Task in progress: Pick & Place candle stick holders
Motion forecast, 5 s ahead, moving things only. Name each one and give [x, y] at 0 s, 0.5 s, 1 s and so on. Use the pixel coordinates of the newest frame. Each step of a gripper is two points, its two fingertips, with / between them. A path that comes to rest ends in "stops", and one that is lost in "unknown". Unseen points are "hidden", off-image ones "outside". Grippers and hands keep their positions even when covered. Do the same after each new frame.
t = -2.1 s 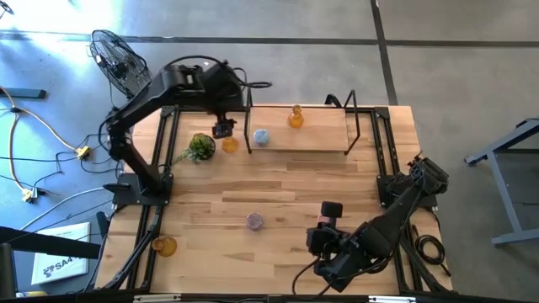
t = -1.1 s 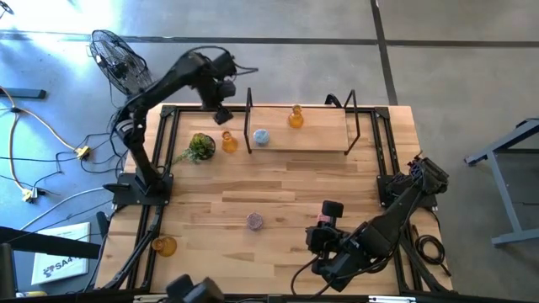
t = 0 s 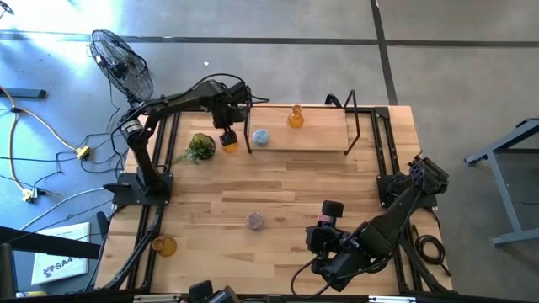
amber glass candlestick holder: [229, 142] [229, 142] [229, 142] [229, 142] [228, 144] [226, 145] [225, 146] [223, 150] [222, 155] [231, 167] [251, 179]
robot's left gripper: [226, 128]/[230, 142] [226, 130]/[231, 143] [223, 135]/[229, 148] [224, 135]/[229, 148] [225, 138]/[227, 144] [227, 140]/[229, 147] [222, 143]/[224, 149] [219, 145]/[221, 151] [218, 151]/[220, 158] [224, 163]/[225, 169] [251, 174]/[249, 182]
robot's right gripper: [307, 229]/[307, 228] [306, 229]/[307, 228] [306, 229]/[307, 228] [306, 229]/[307, 228] [306, 229]/[306, 228] [306, 229]/[306, 228] [306, 229]/[306, 227] [303, 222]/[304, 220] [295, 230]/[299, 214] [314, 252]/[317, 233] [328, 254]/[333, 234]

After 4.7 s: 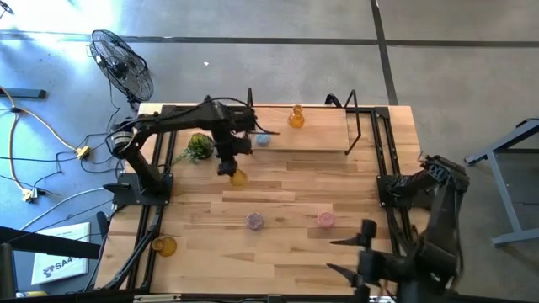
amber glass candlestick holder: [237, 174] [255, 181] [253, 180] [253, 179] [253, 179] [251, 180] [250, 181] [251, 183] [255, 180] stops
robot's left gripper: [234, 171]/[234, 177] [250, 169]/[247, 178] [249, 171]/[245, 181] [249, 171]/[245, 181] [248, 171]/[244, 181] [246, 171]/[243, 181] [246, 173]/[243, 183] [247, 175]/[243, 184] [252, 171]/[248, 180] [254, 174]/[250, 184] [255, 174]/[251, 184]
robot's right gripper: [327, 261]/[330, 241] [319, 245]/[325, 226] [288, 216]/[294, 199] [284, 223]/[288, 203] [286, 225]/[290, 203] [271, 213]/[278, 191] [261, 203]/[267, 180] [267, 204]/[272, 183] [251, 203]/[260, 180] [252, 189]/[262, 168] [251, 190]/[260, 168]

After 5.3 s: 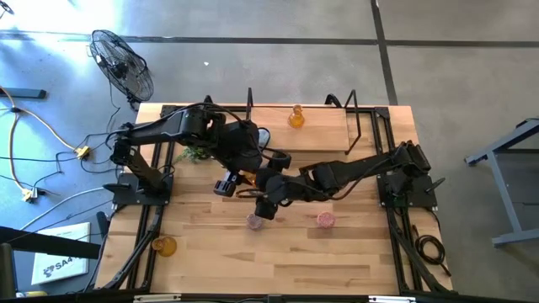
amber glass candlestick holder: [257, 181] [257, 180] hidden hidden hidden [281, 176] [341, 156] [356, 156] [352, 151] [345, 147] [339, 144]
robot's left gripper: [256, 175]/[252, 184] [256, 174]/[252, 184] [259, 171]/[255, 182] [259, 169]/[255, 180] [258, 155]/[255, 173] [240, 154]/[237, 184] [214, 147]/[214, 180] [216, 163]/[216, 192] [220, 171]/[220, 198] [222, 176]/[222, 202] [223, 179]/[221, 206]
robot's right gripper: [249, 189]/[256, 169] [251, 186]/[257, 169] [253, 185]/[258, 168] [253, 187]/[258, 170] [254, 187]/[259, 170] [266, 185]/[272, 168] [326, 157]/[338, 141] [342, 152]/[355, 140] [336, 145]/[350, 139] [324, 142]/[337, 135] [322, 141]/[334, 135]

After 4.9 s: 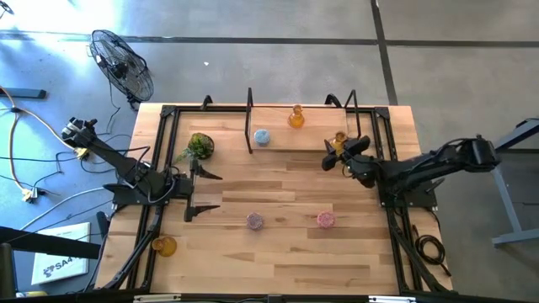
amber glass candlestick holder: [339, 144] [336, 142] [332, 141] [325, 142] [323, 145] [318, 146] [312, 144] [309, 140] [312, 134] [317, 128] [320, 123]
robot's right gripper: [325, 140]/[337, 134] [321, 144]/[333, 140] [321, 134]/[334, 131] [314, 136]/[326, 132] [312, 141]/[324, 136] [307, 142]/[319, 138] [297, 142]/[309, 137] [300, 135]/[313, 131] [305, 129]/[317, 125] [309, 123]/[322, 120] [314, 118]/[327, 116]

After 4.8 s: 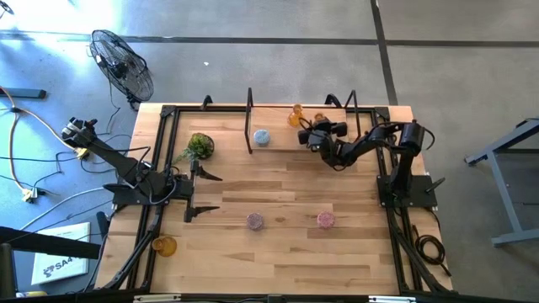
robot's right gripper: [312, 120]/[325, 117] [317, 116]/[330, 114] [320, 115]/[333, 113] [319, 115]/[334, 113] [319, 112]/[334, 111] [323, 101]/[340, 99] [319, 111]/[335, 99] [334, 173]/[334, 152] [341, 225]/[334, 205] [335, 217]/[335, 200] [330, 222]/[334, 207]

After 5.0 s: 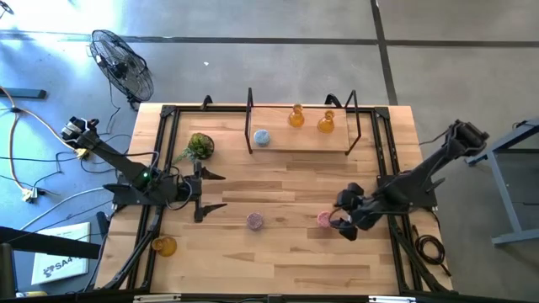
pink glass candlestick holder: [326, 220] [326, 220] [325, 220] [328, 221] [328, 221] [327, 221] [324, 222] [322, 219] [318, 210] [307, 202] [306, 202]
robot's left gripper: [226, 179]/[228, 204] [227, 180]/[227, 205] [227, 181]/[227, 206] [227, 183]/[227, 208] [227, 183]/[227, 208] [227, 183]/[227, 208] [227, 183]/[227, 208] [227, 183]/[227, 208] [227, 184]/[227, 209] [231, 190]/[230, 214] [232, 191]/[231, 216]
robot's right gripper: [330, 222]/[334, 207] [327, 218]/[334, 206] [319, 221]/[324, 207] [332, 231]/[338, 217] [331, 234]/[337, 219] [326, 234]/[333, 220] [320, 230]/[328, 216] [316, 224]/[325, 210] [313, 215]/[322, 203] [310, 208]/[314, 203] [308, 211]/[313, 202]

